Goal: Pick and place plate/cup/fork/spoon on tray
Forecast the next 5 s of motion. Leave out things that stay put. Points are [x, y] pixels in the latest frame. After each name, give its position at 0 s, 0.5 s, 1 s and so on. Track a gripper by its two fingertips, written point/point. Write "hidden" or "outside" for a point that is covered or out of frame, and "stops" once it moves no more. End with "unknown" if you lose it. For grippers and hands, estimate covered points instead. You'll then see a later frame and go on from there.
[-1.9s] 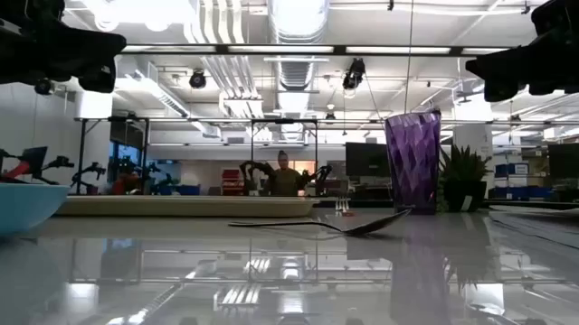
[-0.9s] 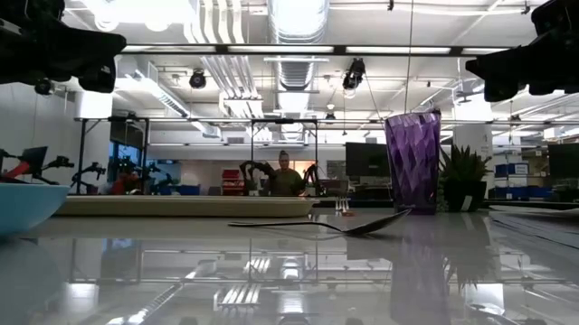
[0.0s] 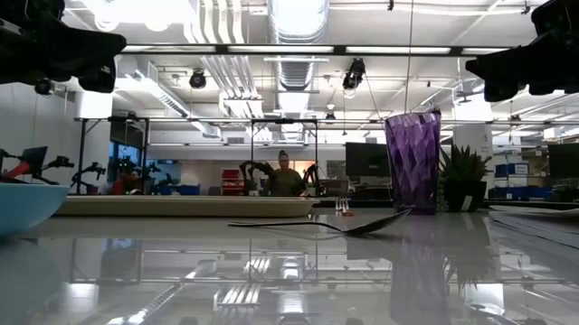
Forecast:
robot's left gripper: [123, 49]/[123, 49] [123, 49]/[123, 49] [123, 49]/[123, 49] [123, 41]/[123, 41] outside outside outside [210, 7]/[210, 7] outside outside outside
robot's right gripper: [477, 65]/[471, 67] [477, 65]/[471, 67] [475, 66]/[470, 68] [461, 78]/[459, 77] [462, 58]/[460, 60] [462, 54]/[460, 55] [463, 44]/[461, 46] [467, 27]/[465, 30] [468, 25]/[466, 27] [470, 19]/[468, 22] [470, 19]/[468, 22]

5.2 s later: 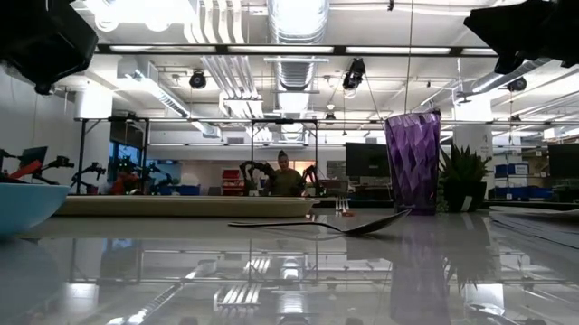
light blue plate: [25, 207] [21, 200] [16, 192] [77, 95] [246, 38] [212, 88] [179, 139] [145, 190] [145, 193] stops
robot's left gripper: outside outside outside outside outside [200, 116]/[201, 116] [187, 183]/[187, 183] [183, 187]/[183, 187] [184, 177]/[189, 179] [262, 75]/[264, 73] [225, 56]/[226, 55]

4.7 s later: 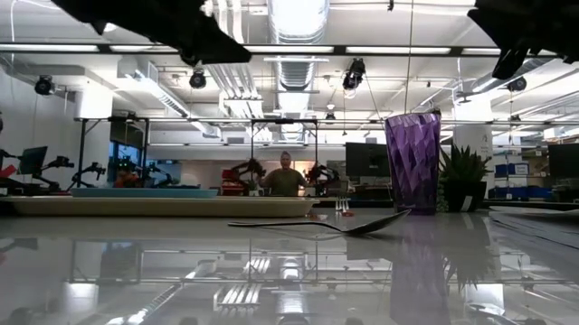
purple translucent cup: [413, 162] [413, 162] [413, 162] [413, 162] [413, 162] [413, 162] [413, 162] [413, 162] [413, 162] [413, 162] [358, 156]
robot's left gripper: [248, 56]/[249, 55] [219, 48]/[219, 47] [219, 42]/[219, 39] [240, 33]/[241, 30] [226, 10]/[227, 8] [225, 15]/[226, 13] [221, 16]/[223, 14] [205, 9]/[207, 8] stops
robot's right gripper: [474, 9]/[471, 15] [469, 19]/[468, 24] [453, 28]/[454, 32] [441, 32]/[443, 36] [429, 32]/[431, 36] [425, 20]/[431, 34] [405, 47]/[413, 52] [397, 86]/[397, 89] [406, 119]/[405, 121] [404, 118]/[404, 118] [379, 84]/[379, 84]

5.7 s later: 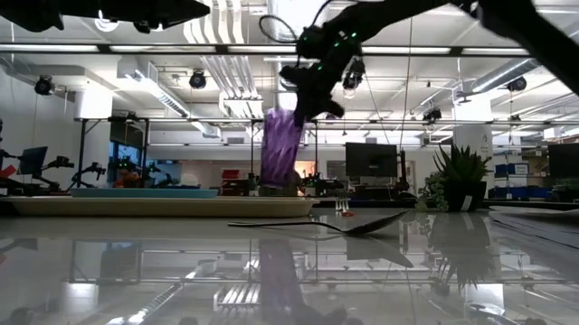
purple translucent cup: [280, 148] [277, 158] [273, 166] stops
robot's left gripper: [203, 10]/[205, 9] [203, 10]/[205, 9] [203, 10]/[205, 8] [202, 8]/[204, 7] [202, 9]/[204, 7] [207, 15]/[209, 13] [219, 44]/[220, 40] [238, 51]/[240, 47] [265, 47]/[268, 41] [294, 45]/[297, 39] [329, 51]/[333, 44]
robot's right gripper: [299, 110]/[299, 110] [296, 126]/[297, 126] [292, 122]/[298, 125] [298, 92]/[306, 97] [292, 49]/[296, 55] [330, 40]/[329, 44] [378, 61]/[376, 65] [409, 34]/[406, 37] [437, 12]/[433, 15] [455, 12]/[451, 15] [471, 8]/[466, 12]

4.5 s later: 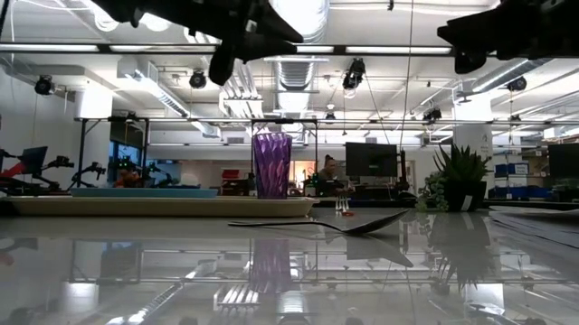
metal spoon: [329, 225] [329, 225] [329, 225] [329, 225] [329, 225] [329, 225] [328, 225] [326, 226] [329, 192] [289, 126] [260, 144]
robot's left gripper: [294, 45]/[297, 39] [329, 51]/[333, 44] [332, 101]/[339, 97] [338, 138]/[344, 135] [329, 123]/[330, 120] [318, 158]/[317, 154] [312, 208]/[309, 214] [314, 219]/[312, 222] [316, 206]/[316, 206] [289, 108]/[289, 108] [270, 139]/[270, 139]
robot's right gripper: [455, 12]/[451, 15] [471, 8]/[466, 12] [478, 12]/[472, 16] [477, 19]/[472, 23] [477, 22]/[471, 26] [474, 29]/[469, 33] stops

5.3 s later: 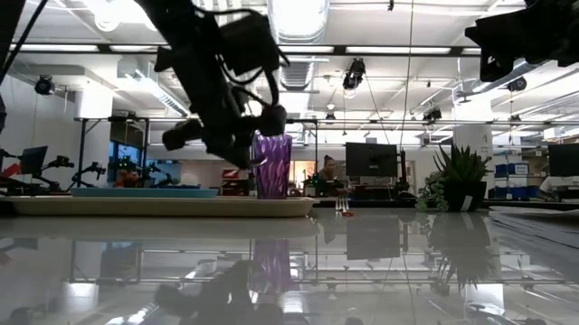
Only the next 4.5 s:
metal spoon: [245, 168] [233, 187] [231, 197] hidden hidden hidden hidden hidden hidden hidden
robot's left gripper: [248, 165]/[248, 165] [235, 185]/[235, 185] [231, 196]/[232, 196] [230, 196]/[235, 195] [249, 156]/[253, 155] [277, 75]/[280, 74] [250, 33]/[250, 31] outside [174, 9]/[173, 8] [168, 10]/[166, 9]
robot's right gripper: [473, 31]/[468, 35] [473, 31]/[468, 35] [473, 31]/[468, 35] [473, 32]/[468, 36] [468, 39]/[464, 42] [466, 22]/[462, 27] outside/[435, 4] [377, 39]/[378, 44] [343, 90]/[346, 94] [341, 154]/[345, 155]

